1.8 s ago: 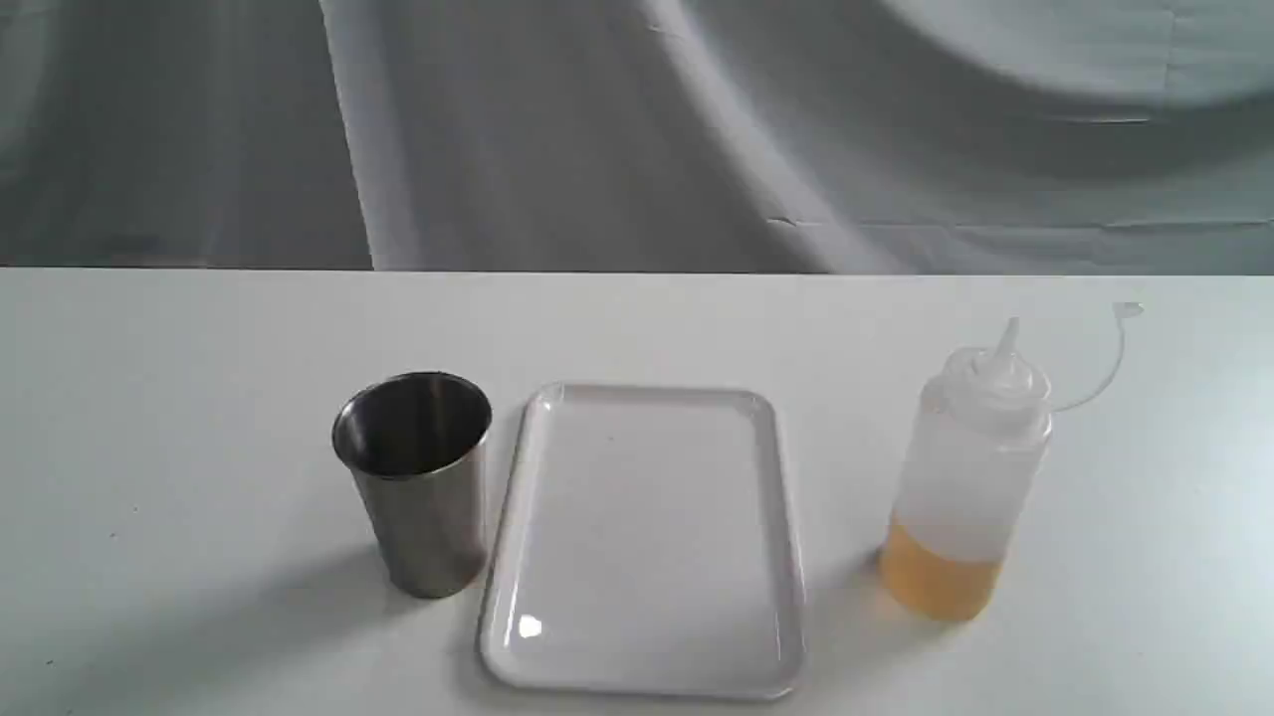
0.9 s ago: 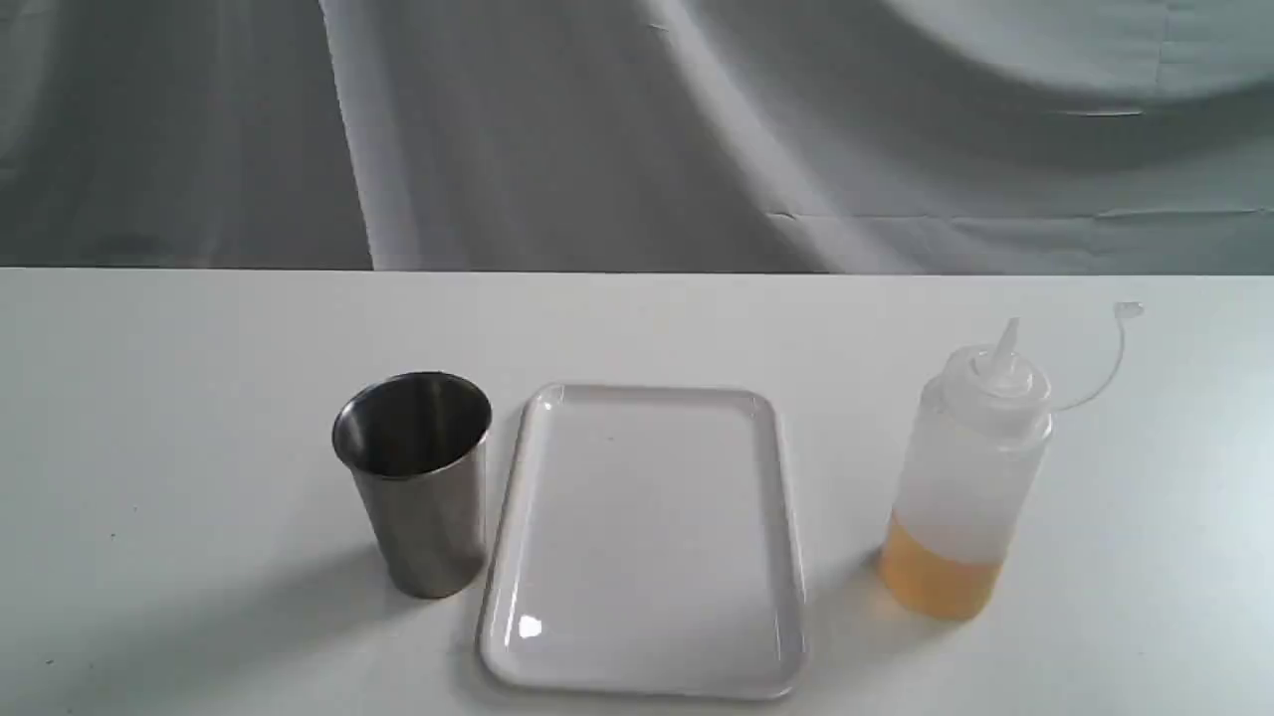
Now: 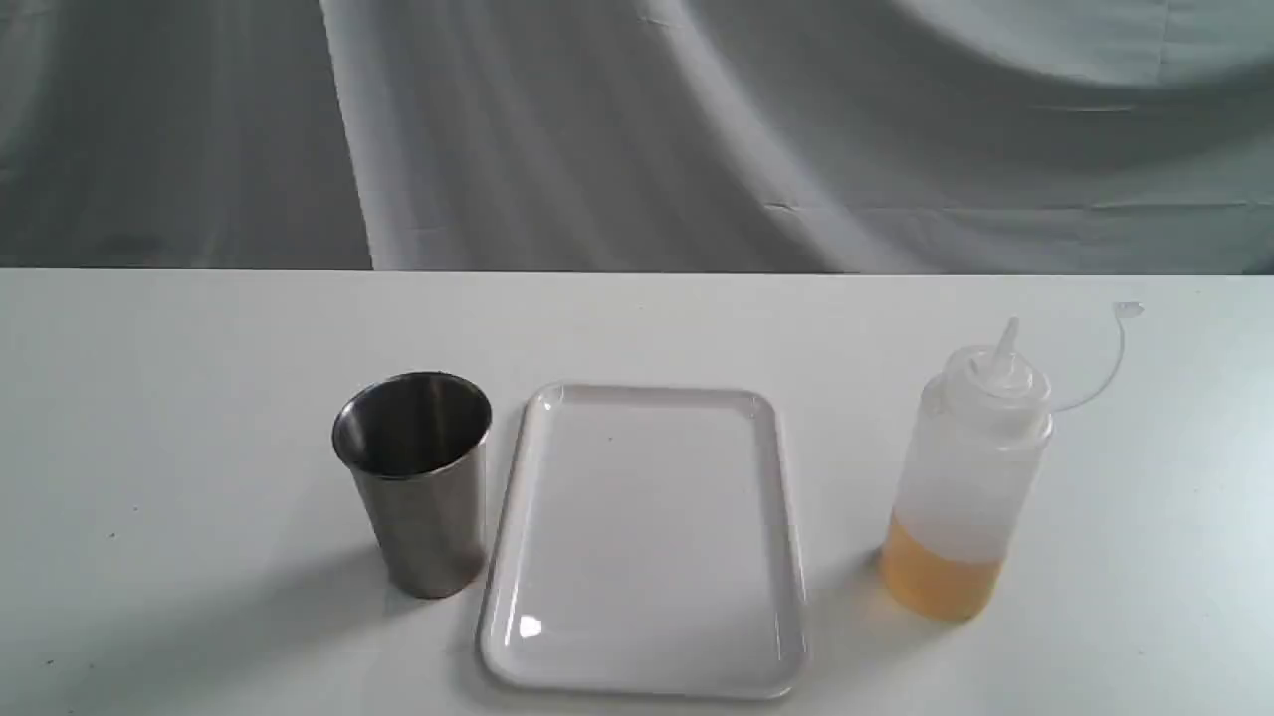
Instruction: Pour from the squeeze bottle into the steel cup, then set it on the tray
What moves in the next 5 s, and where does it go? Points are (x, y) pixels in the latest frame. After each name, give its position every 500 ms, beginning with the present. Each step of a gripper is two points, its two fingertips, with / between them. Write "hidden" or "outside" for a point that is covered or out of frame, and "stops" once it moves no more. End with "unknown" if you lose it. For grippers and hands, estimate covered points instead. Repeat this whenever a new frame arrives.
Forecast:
robot's right gripper: outside outside outside outside outside outside outside (1174, 237)/(1174, 237) (1048, 410)/(1048, 410) (1072, 506)/(1072, 506) (1003, 586)/(1003, 586)

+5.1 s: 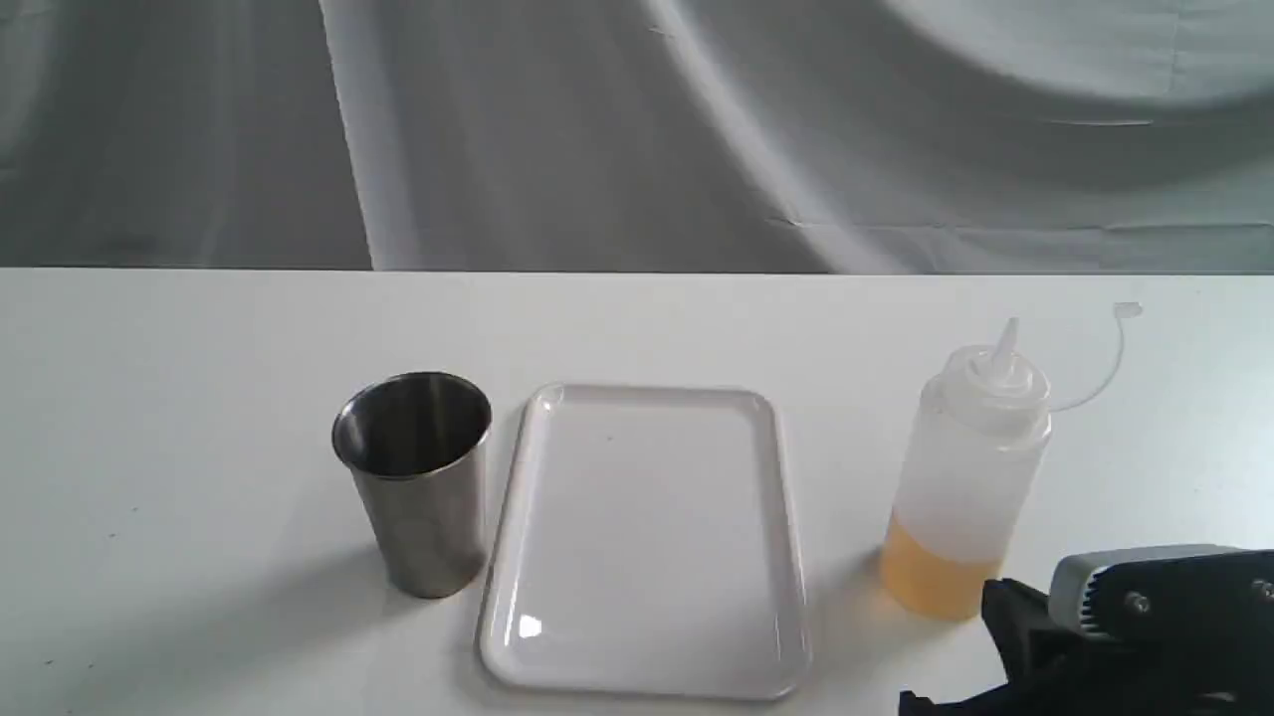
robot's right gripper: (1000, 592)/(1000, 592) (998, 560)/(998, 560) (999, 597)/(999, 597) (941, 602)/(1054, 591) (916, 596)/(1112, 582) (904, 532)/(1095, 526) (934, 509)/(1124, 506) (873, 529)/(1047, 515) (866, 510)/(1032, 503) (861, 497)/(1024, 486) (849, 493)/(1006, 483)

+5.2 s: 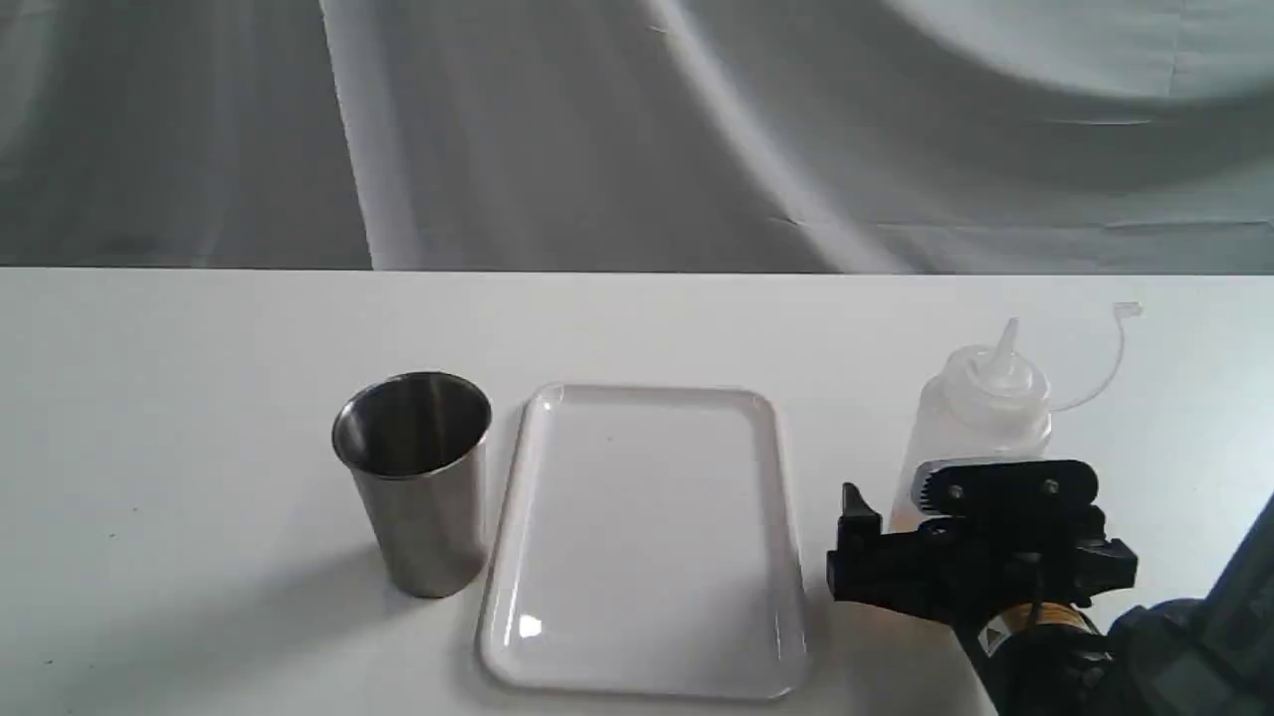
translucent squeeze bottle with amber liquid: (965, 483) (961, 473) (966, 348) (971, 223) (924, 151) (878, 127) (847, 137) (808, 151) (775, 144) (773, 141) (782, 155)
robot's right gripper: (856, 495)/(1008, 487) (881, 492)/(984, 486) (894, 395)/(1006, 383) (861, 276)/(992, 229) (802, 235)/(942, 180) (787, 246)/(924, 185) (697, 163)/(841, 129) (644, 165)/(765, 155) (670, 177)/(786, 163) (676, 207)/(788, 161) (696, 237)/(812, 189)

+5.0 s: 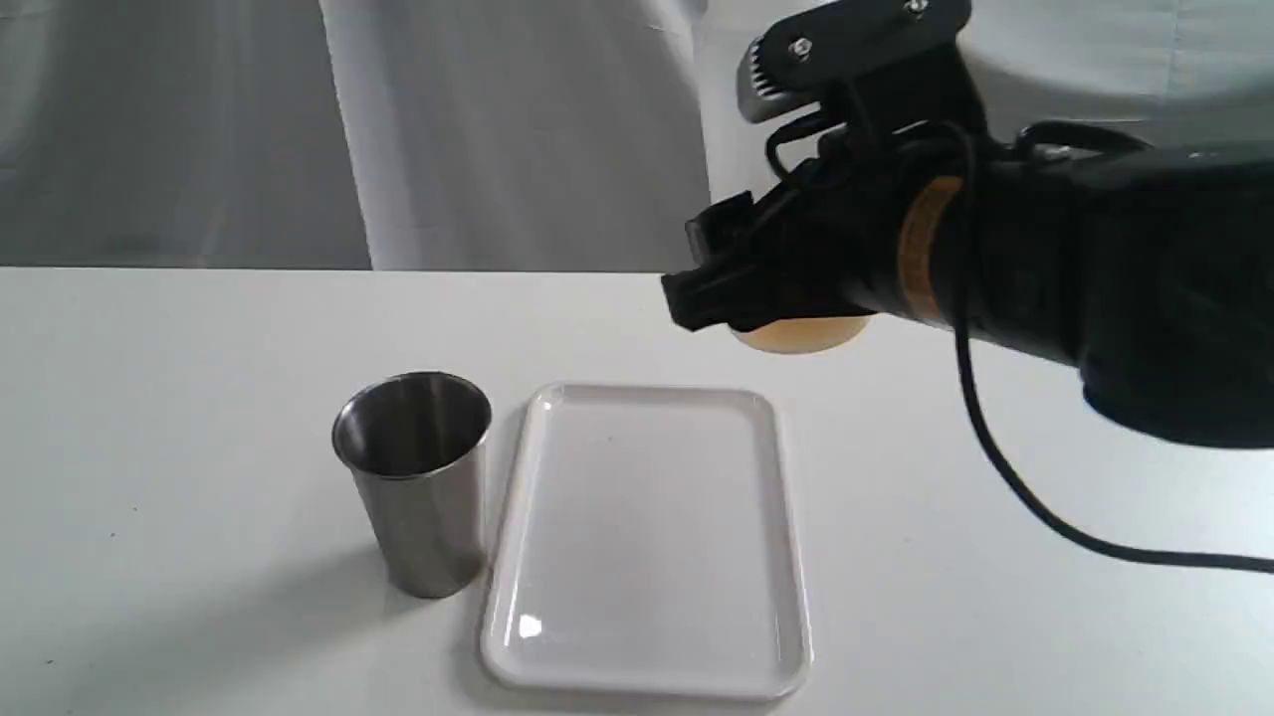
translucent squeeze bottle with amber liquid: (782, 155) (683, 167) (633, 203) (633, 259) (622, 277) (626, 299) (631, 287) (638, 288) (631, 272) (623, 251) (628, 252)
robot's right gripper: (696, 237)/(812, 189) (642, 253)/(744, 175) (662, 292)/(730, 192) (678, 334)/(718, 227) (670, 330)/(686, 217) (690, 338)/(683, 228) (704, 313)/(679, 205) (713, 309)/(673, 205) (715, 304)/(669, 203) (702, 271)/(653, 169) (711, 267)/(657, 166)

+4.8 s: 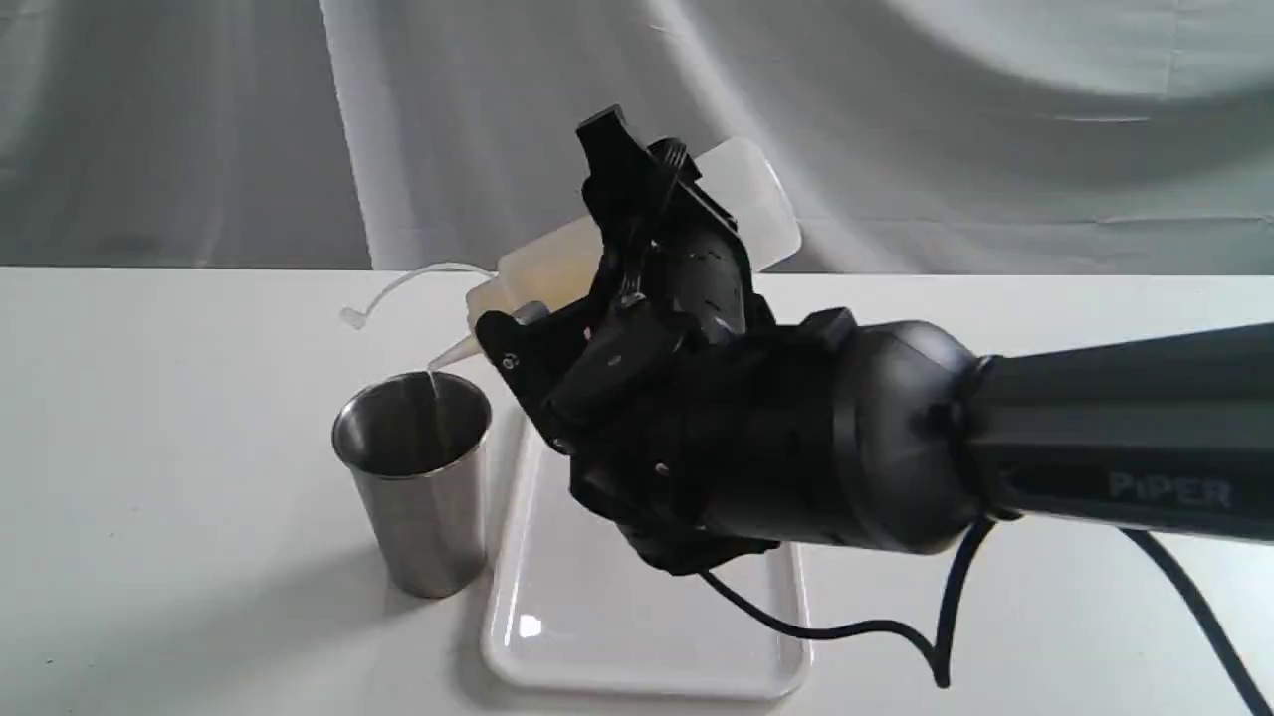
translucent squeeze bottle with amber liquid: (629, 253) (627, 250) (625, 247) (619, 210) (716, 159) (804, 109) (766, 107) (716, 78) (715, 181) (709, 280) (699, 370)
robot's right gripper: (708, 268)/(655, 167) (712, 266)/(656, 167) (706, 268)/(662, 164) (664, 276)/(699, 167) (649, 158)/(778, 132) (732, 144)/(874, 131) (689, 167)/(818, 120) (576, 83)/(704, 42) (614, 245)/(729, 199) (590, 355)/(692, 304) (607, 429)/(702, 378)

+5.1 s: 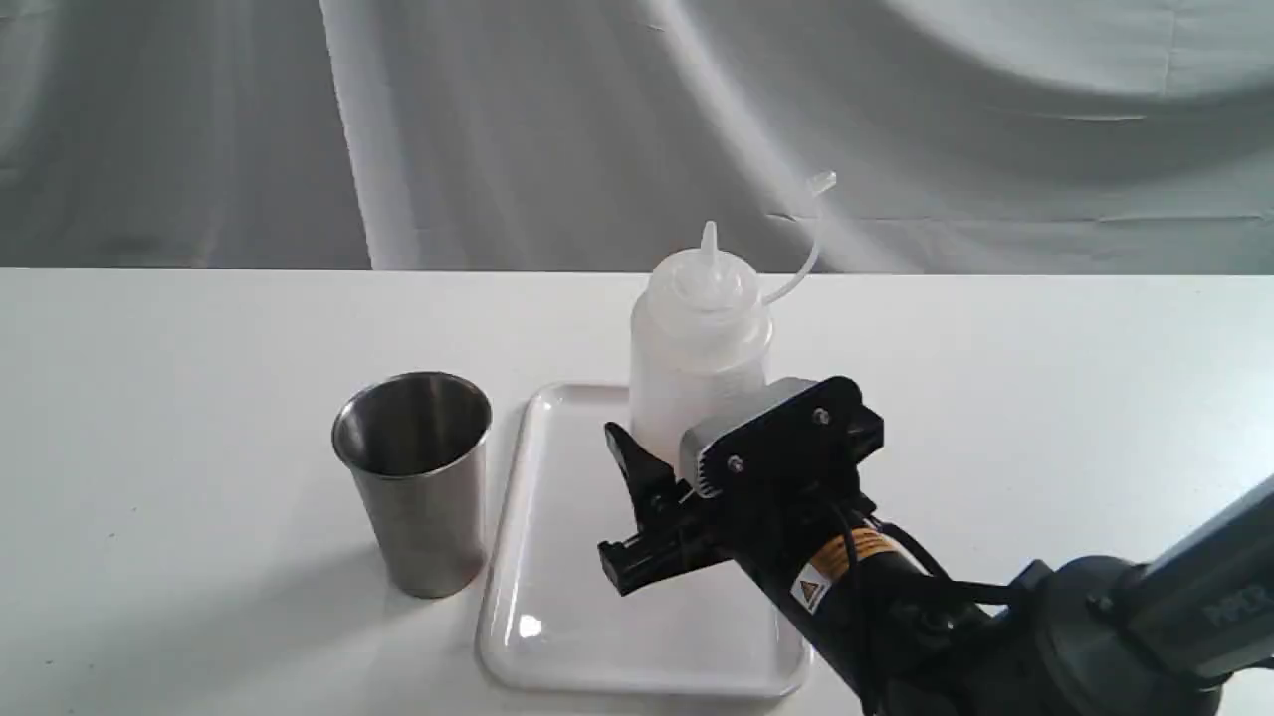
translucent squeeze bottle with amber liquid: (697, 388) (686, 400) (676, 413) (665, 426) stops
robot's right gripper: (614, 433)/(709, 384) (585, 418)/(677, 370) (599, 468)/(686, 423) (599, 456)/(686, 415) (599, 463)/(686, 426) (599, 470)/(686, 433) (595, 473)/(690, 432) (576, 480)/(708, 423) (582, 504)/(714, 441) (587, 507)/(722, 434) (637, 515)/(784, 426)

